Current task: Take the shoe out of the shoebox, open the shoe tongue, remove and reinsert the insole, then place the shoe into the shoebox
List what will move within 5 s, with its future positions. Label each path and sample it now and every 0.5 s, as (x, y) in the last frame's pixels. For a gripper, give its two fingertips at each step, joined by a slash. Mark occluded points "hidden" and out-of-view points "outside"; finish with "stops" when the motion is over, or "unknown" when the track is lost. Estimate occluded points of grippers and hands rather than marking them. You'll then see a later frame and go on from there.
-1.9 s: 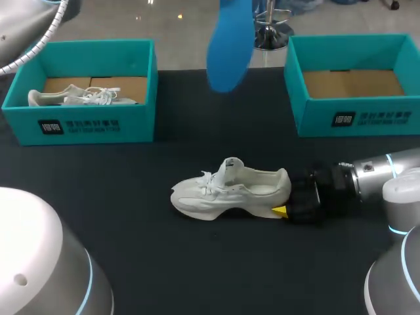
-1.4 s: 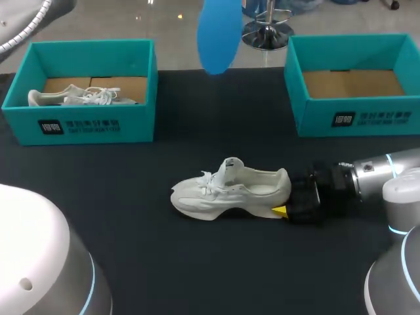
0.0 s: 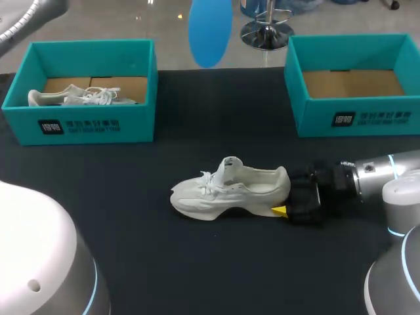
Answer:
robot's right gripper: (272, 210)/(271, 183) (286, 202)/(285, 174) (301, 189)/(298, 160) (304, 182)/(303, 153) (306, 184)/(305, 155) (304, 185)/(305, 155) (305, 185)/(306, 155) (291, 175)/(295, 146) (267, 169)/(270, 142) (258, 180)/(261, 154) (259, 187)/(261, 169)

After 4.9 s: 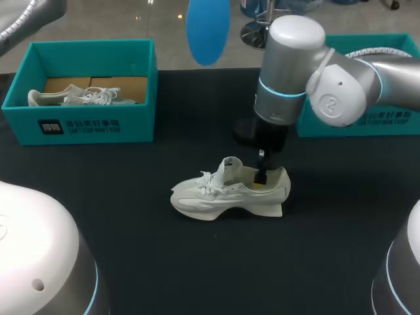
white sneaker: (231, 191) (231, 190) (231, 182) (242, 168) (244, 163) (248, 161) (255, 162) (264, 159) (267, 154) (263, 159) (259, 177)
robot's right gripper: (258, 187)/(260, 166) (260, 183)/(261, 179) (259, 174)/(259, 173) (274, 154)/(274, 153) (276, 152)/(276, 151) (280, 154)/(280, 153) (290, 163)/(291, 162) (290, 170)/(291, 169) (285, 167)/(287, 167) (282, 177)/(284, 177) (277, 194)/(279, 194)

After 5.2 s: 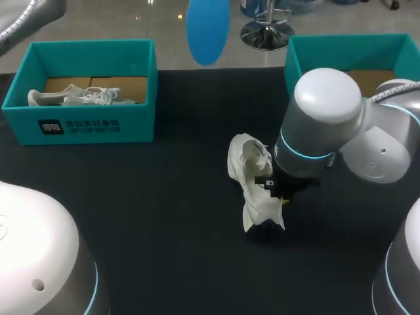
blue and black insole: (209, 5) (209, 5) (209, 5) (209, 5) (209, 5) (209, 5) (209, 5) (209, 5) (207, 11) (200, 25) (193, 39)
robot's left gripper: outside outside outside outside outside outside outside outside outside outside (186, 10)/(185, 10)
robot's right gripper: (277, 201)/(278, 201) (265, 196)/(277, 197) (253, 168)/(289, 172) (256, 111)/(285, 124) (258, 102)/(280, 121) (256, 94)/(271, 126) (247, 79)/(253, 115) (241, 71)/(243, 108) (237, 63)/(238, 101) stops

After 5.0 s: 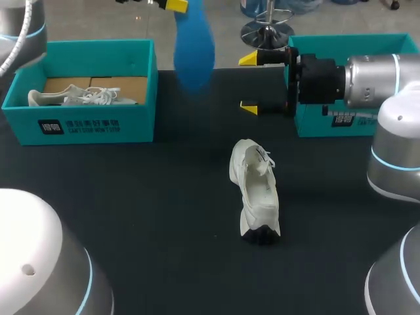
blue and black insole: (193, 39) (190, 50) (187, 60) (179, 69) (179, 78) (201, 90) (222, 102) (229, 102) stops
robot's left gripper: (186, 10)/(185, 10) (178, 55)/(177, 57) (176, 59)/(176, 61) (174, 58)/(174, 61) (164, 82)/(164, 85) (192, 98)/(192, 100) (221, 110)/(221, 112) (223, 110)/(223, 112) (222, 111)/(221, 113) (192, 64)/(190, 91) (178, 48)/(164, 75)
robot's right gripper: (239, 64)/(240, 102) (238, 64)/(240, 102) (238, 64)/(240, 102) (238, 64)/(240, 101) (238, 64)/(240, 102) (238, 64)/(240, 102) (238, 64)/(240, 102) (239, 74)/(240, 93) (239, 83)/(239, 85) stops

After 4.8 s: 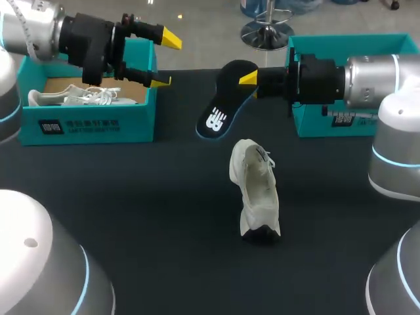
blue and black insole: (228, 99) (228, 100) (228, 100) (228, 100) (228, 100) (227, 108) stops
robot's left gripper: (179, 47)/(169, 79) (180, 50)/(159, 70) (196, 37)/(166, 57) (228, 28)/(191, 44) (232, 28)/(192, 38) (233, 27)/(192, 36) (233, 27)/(192, 37) (233, 25)/(193, 36) (196, 30)/(165, 52) (180, 40)/(162, 73) (180, 47)/(169, 83)
robot's right gripper: (239, 83)/(239, 85) (239, 83)/(239, 85) (239, 83)/(239, 85) (239, 83)/(239, 85) (239, 83)/(239, 85) (239, 90)/(239, 92) stops

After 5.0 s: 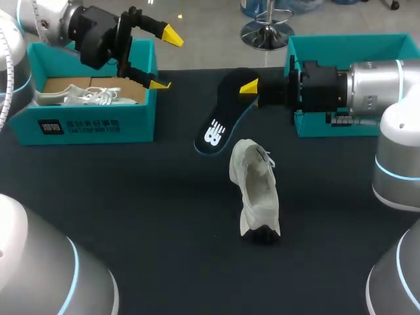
robot's left gripper: (180, 47)/(169, 83) (180, 51)/(171, 88) (176, 54)/(170, 89) (190, 73)/(186, 107) (214, 80)/(209, 115) (231, 91)/(227, 114) (234, 103)/(234, 106) (229, 106)/(229, 108) stops
robot's right gripper: (240, 92)/(240, 94) (240, 92)/(240, 94) (240, 92)/(240, 94) (240, 92)/(240, 94) (240, 92)/(240, 94) (240, 92)/(240, 94) (240, 92)/(240, 94) (254, 82)/(257, 104) (293, 42)/(305, 74) (312, 27)/(334, 57) (314, 38)/(343, 52)

